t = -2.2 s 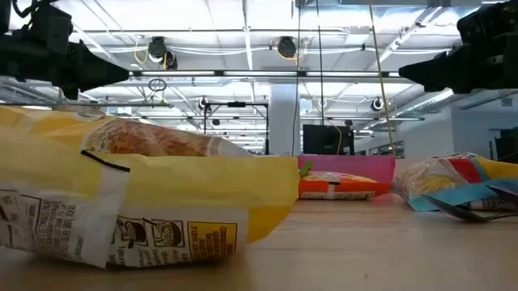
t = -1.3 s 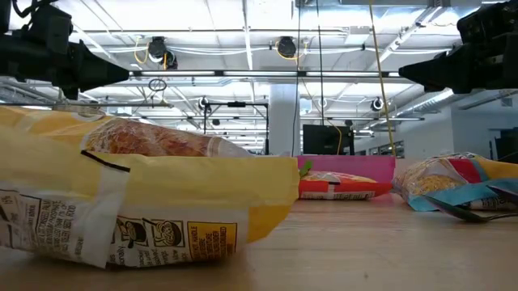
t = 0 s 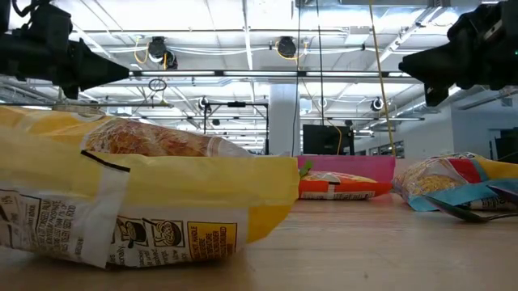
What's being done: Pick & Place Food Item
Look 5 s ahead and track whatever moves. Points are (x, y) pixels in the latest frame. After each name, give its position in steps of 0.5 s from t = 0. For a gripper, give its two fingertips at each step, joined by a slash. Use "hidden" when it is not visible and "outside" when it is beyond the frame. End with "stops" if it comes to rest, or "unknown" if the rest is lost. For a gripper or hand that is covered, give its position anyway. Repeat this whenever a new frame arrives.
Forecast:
robot's left gripper: (131, 71)/(131, 68) (130, 56)/(131, 53) (127, 32)/(125, 28) (126, 23)/(122, 17) (129, 24)/(124, 17) (140, 34)/(129, 13) (134, 40)/(111, 11) (143, 44)/(131, 18) (140, 59)/(129, 30) (118, 92)/(109, 77) (114, 100)/(102, 89)
robot's right gripper: (404, 74)/(401, 78) (393, 56)/(390, 61) (360, 45)/(357, 50) (338, 53)/(335, 58) (337, 58)/(335, 63) (338, 64)/(334, 74) (338, 34)/(330, 51) (338, 53)/(328, 69) (334, 57)/(327, 71) (334, 63)/(327, 77) (334, 66)/(327, 80)

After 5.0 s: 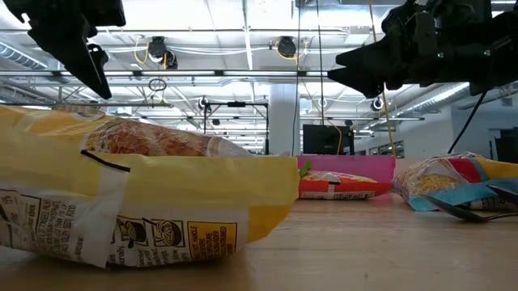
robot's left gripper: (114, 100)/(102, 89) (104, 101)/(87, 85) (105, 102)/(85, 83) (101, 104)/(79, 79) (96, 105)/(75, 81) (94, 87)/(70, 63) (79, 89)/(56, 64) (63, 127)/(40, 107) (56, 148)/(37, 127) (61, 167)/(46, 146) (76, 167)/(65, 154)

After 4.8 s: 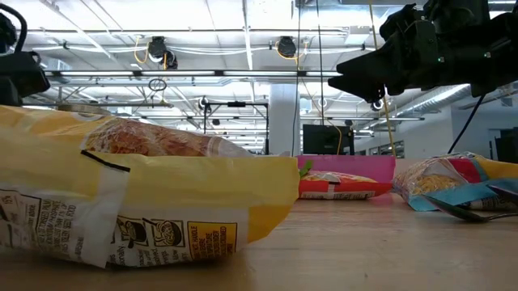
spice jar with tan lid: (80, 148) hidden hidden hidden hidden (154, 74) (196, 67) (242, 60) (253, 57) (237, 56) (217, 60)
robot's left gripper: (68, 165)/(55, 148) (92, 157)/(82, 145) (109, 160)/(107, 156) (120, 168)/(121, 167) (133, 156)/(134, 156) (176, 56)/(175, 43) (218, 64)/(218, 49) (253, 90)/(252, 74) (266, 72)/(265, 55) (239, 64)/(238, 52) (224, 73)/(222, 64)
robot's right gripper: (335, 76)/(328, 88) (335, 75)/(328, 88) (335, 76)/(328, 88) (335, 76)/(328, 88) (335, 76)/(328, 88) (330, 64)/(325, 76) (281, 72)/(281, 73) (254, 106)/(254, 106) (250, 99)/(250, 99) (251, 100)/(251, 102) (264, 84)/(262, 90)

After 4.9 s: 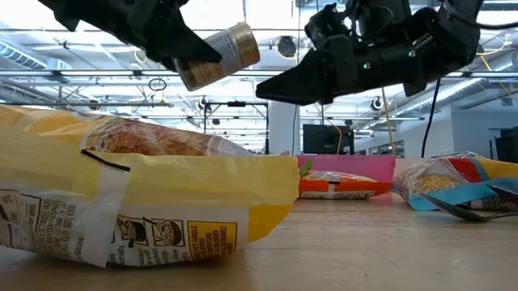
spice jar with tan lid: (216, 57) (222, 71) (232, 82) (240, 82) (242, 81) (245, 92) (247, 99) (247, 103) (249, 104) (244, 109) (287, 107)
robot's left gripper: (224, 70)/(222, 61) (228, 82)/(225, 74) (241, 97)/(239, 89) (246, 94)/(246, 84) (249, 93)/(249, 82) (249, 95)/(249, 83) (244, 84)/(242, 66) (198, 43)/(190, 5) (189, 53)/(184, 23) (189, 53)/(184, 23) (190, 60)/(187, 33)
robot's right gripper: (259, 92)/(259, 97) (264, 78)/(265, 88) (268, 62)/(262, 81) (266, 61)/(262, 81) (265, 65)/(262, 83) (266, 71)/(263, 86) (268, 82)/(266, 96) (267, 87)/(266, 100) (269, 87)/(266, 100) (256, 92)/(260, 98) (295, 91)/(299, 93)

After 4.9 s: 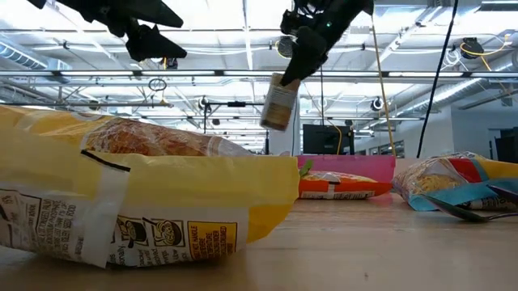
spice jar with tan lid: (280, 103) (313, 126) (306, 154) (307, 158) (307, 162) (313, 162) (317, 158) (310, 158) stops
robot's left gripper: (190, 58)/(186, 31) (197, 72)/(199, 53) (202, 66)/(204, 49) (203, 65)/(203, 48) (206, 66)/(204, 47) (206, 67)/(203, 47) (202, 75)/(200, 56) (200, 79)/(198, 60) stops
robot's right gripper: (287, 87)/(291, 90) (313, 117)/(318, 117) (304, 141)/(309, 140) (301, 135)/(307, 136) (304, 150)/(310, 151) (320, 152)/(325, 155) (311, 145)/(311, 148) (312, 147)/(311, 152) (312, 150)/(311, 155) (315, 153)/(314, 158) (328, 141)/(325, 142)

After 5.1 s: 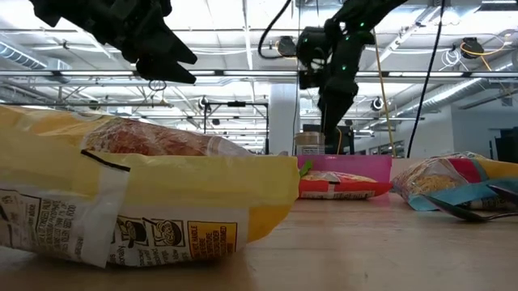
spice jar with tan lid: (310, 158) (317, 157) (324, 157) stops
pink bowl: (337, 172) (341, 172) (346, 172) stops
robot's left gripper: (199, 80)/(199, 62) (198, 82)/(200, 59) (201, 75)/(204, 53) (200, 38)/(200, 5) outside (199, 43)/(195, 14) (214, 48)/(216, 20) (212, 54)/(214, 27) (153, 128)/(153, 116) (53, 146)/(52, 124) (16, 125)/(8, 109)
robot's right gripper: (331, 132)/(329, 134) (332, 121)/(336, 126) (359, 159)/(360, 158) (346, 15)/(341, 43) (369, 9)/(356, 38) (347, 55)/(340, 75) (342, 69)/(336, 89) (344, 64)/(336, 79) (323, 52)/(319, 60) (318, 54)/(315, 64) (319, 50)/(315, 60)

